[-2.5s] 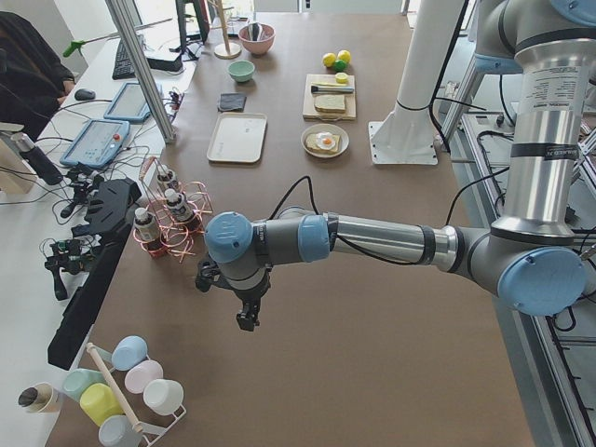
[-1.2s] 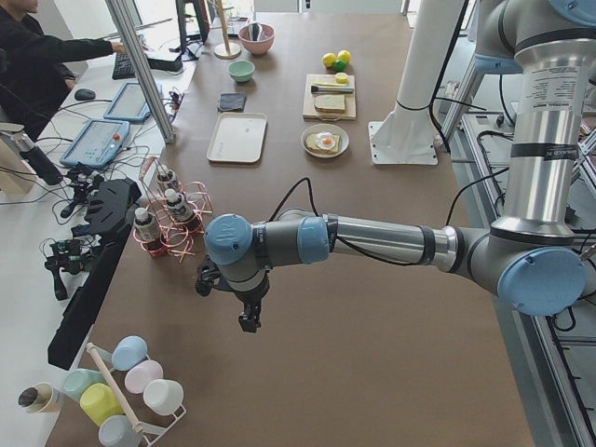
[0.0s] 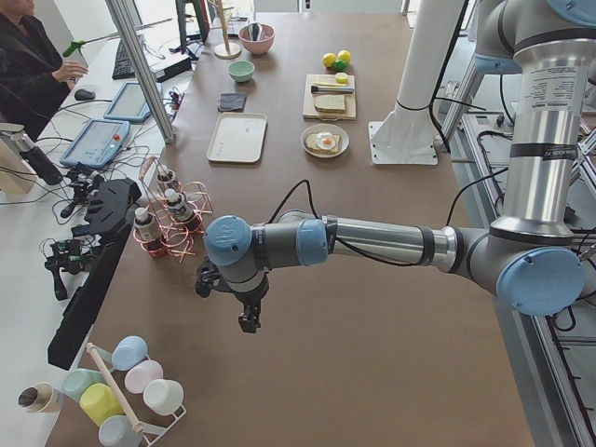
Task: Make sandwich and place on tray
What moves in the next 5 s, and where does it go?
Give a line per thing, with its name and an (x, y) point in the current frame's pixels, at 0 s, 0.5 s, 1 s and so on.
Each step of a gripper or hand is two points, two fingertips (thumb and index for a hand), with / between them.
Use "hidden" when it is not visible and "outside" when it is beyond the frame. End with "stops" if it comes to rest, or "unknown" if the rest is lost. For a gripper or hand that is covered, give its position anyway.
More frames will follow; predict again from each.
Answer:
hand on the right: (80, 65)/(88, 71) (84, 76)/(91, 82) (87, 87)/(95, 93) (88, 88)/(96, 94) (88, 88)/(97, 94) outside outside outside outside outside outside
robot's right gripper: (311, 12)/(311, 5) (311, 12)/(311, 5) (310, 12)/(311, 4) (309, 11)/(309, 4) (306, 12)/(306, 5) (304, 13)/(303, 6) (301, 13)/(299, 6) (294, 22)/(292, 16) (287, 42)/(287, 37) (299, 67)/(299, 60) (314, 84)/(313, 77)

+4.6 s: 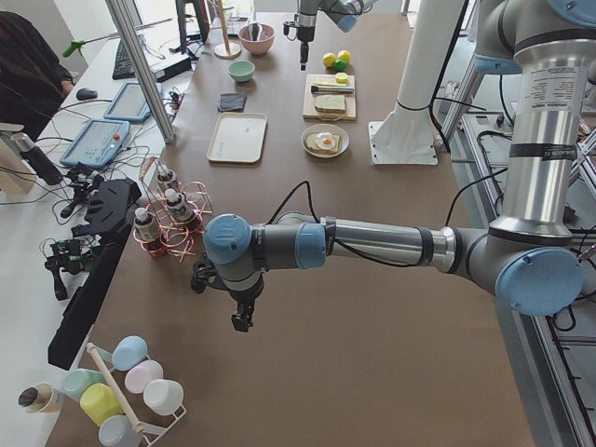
plain bread slice: (330, 103) (330, 103) (330, 103) (330, 103) (330, 103) (330, 103) (330, 103) (326, 99) (321, 95) (319, 103) (317, 115)
robot's left gripper: (249, 324)/(259, 290) (248, 323)/(259, 289) (246, 321)/(257, 287) (245, 320)/(256, 286) (245, 320)/(255, 286) (245, 320)/(255, 286) (244, 319)/(255, 285) (240, 316)/(251, 282) (235, 312)/(246, 278) stops
robot's right gripper: (304, 73)/(304, 66) (317, 89)/(316, 81) (326, 99)/(325, 91) (331, 99)/(330, 93) (334, 101)/(332, 95) (334, 103)/(333, 97) (335, 104)/(334, 101) (333, 102)/(333, 101) (327, 96)/(327, 95) (320, 99)/(320, 98) (320, 112)/(320, 111)

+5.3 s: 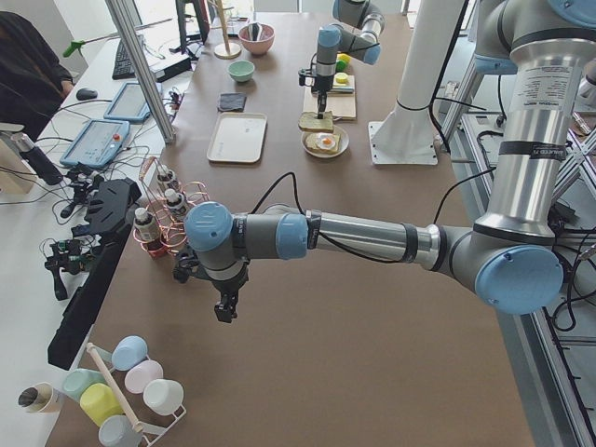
plain bread slice: (316, 122) (317, 128) (318, 133) (320, 134) stops
robot's left gripper: (233, 315)/(244, 281) (233, 315)/(244, 281) (232, 312)/(244, 279) (231, 311)/(243, 278) (231, 312)/(243, 278) (231, 312)/(243, 279) (231, 311)/(242, 278) (220, 297)/(233, 265) (213, 233)/(228, 207) (245, 177)/(257, 157) (266, 150)/(278, 136)
robot's right gripper: (320, 121)/(320, 120) (319, 129)/(319, 128) (323, 131)/(323, 130) (327, 133)/(327, 132) (327, 135)/(327, 134) (327, 136)/(327, 134) (326, 136)/(325, 126) (316, 125)/(316, 115) (303, 110)/(305, 99) (288, 92)/(291, 82) (282, 84)/(286, 74)

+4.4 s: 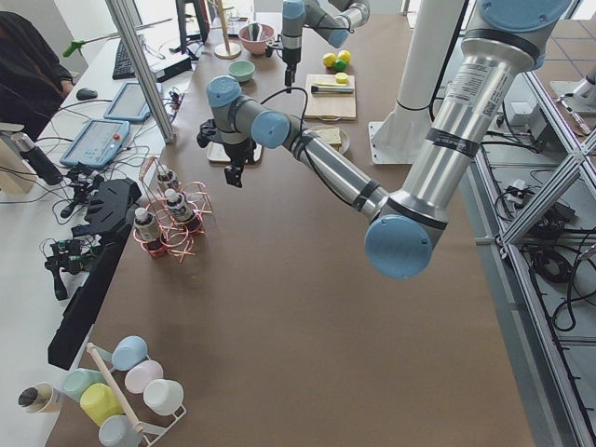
robot's left gripper: (238, 188)/(250, 166) (262, 155)/(274, 140) (274, 141)/(286, 126) (274, 133)/(288, 119) (274, 153)/(284, 140) (291, 155)/(297, 140) (307, 158)/(312, 142) (312, 163)/(317, 149) (322, 161)/(326, 152) (322, 162)/(325, 154) (320, 161)/(322, 155)
robot's right gripper: (290, 96)/(294, 86) (283, 85)/(287, 75) (280, 82)/(284, 72) (276, 76)/(280, 66) (275, 61)/(279, 51) (280, 36)/(281, 27) (285, 24)/(286, 15) stops

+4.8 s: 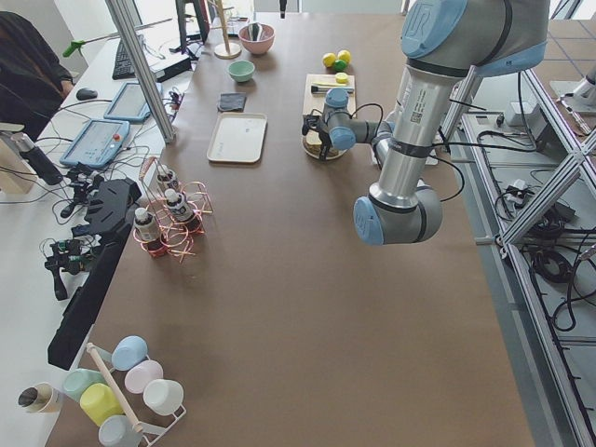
plain bread slice: (323, 137) (323, 137) (323, 137) (322, 137) (320, 136) (318, 135) (318, 133) (318, 132) hidden hidden (306, 114)
round beige plate: (325, 142) (325, 142) (325, 142) (324, 142) (322, 140) (320, 139) (320, 138) (320, 136) (319, 131) (319, 126) (307, 119)
robot's left gripper: (321, 161)/(323, 155) (320, 161)/(321, 156) (321, 162)/(322, 157) (321, 160)/(321, 160) (318, 158)/(318, 157) (316, 155)/(316, 154) (318, 156)/(318, 156) (317, 157)/(318, 157) (315, 153)/(315, 152) (312, 146)/(312, 146) (302, 138)/(302, 137)
robot's right gripper: (285, 21)/(286, 13) (285, 21)/(287, 12) (286, 20)/(287, 11) (286, 20)/(287, 11) (285, 19)/(286, 10) (285, 16)/(287, 7) (287, 11)/(288, 3) stops

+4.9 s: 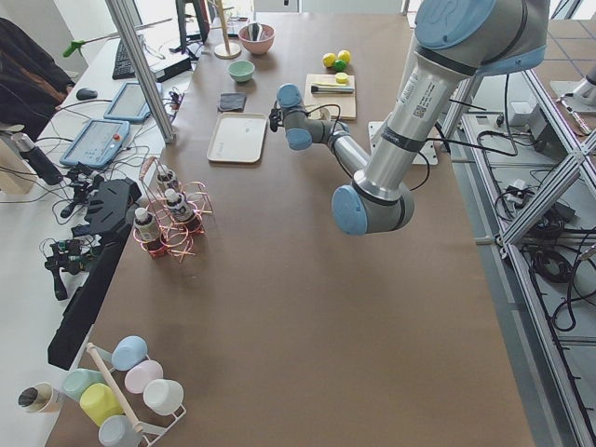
plain bread slice: (308, 115) (293, 111) (278, 108) (265, 110) (254, 114) (242, 118) (237, 125) (237, 128) stops
round beige plate: (310, 119) (295, 116) (279, 112) (267, 115) (255, 118) (244, 122) (238, 129) (237, 132) stops
bread slice with fried egg: hidden hidden hidden hidden hidden (241, 124) (237, 131) (237, 134) stops
robot's left gripper: (304, 139)/(304, 139) (293, 133)/(293, 132) (280, 136)/(280, 135) (261, 135)/(261, 135) (251, 135)/(251, 135) (244, 137)/(244, 137) (239, 143)/(239, 142) (238, 145)/(238, 145) (242, 147)/(242, 146) (241, 148)/(241, 146) (241, 154)/(239, 138)

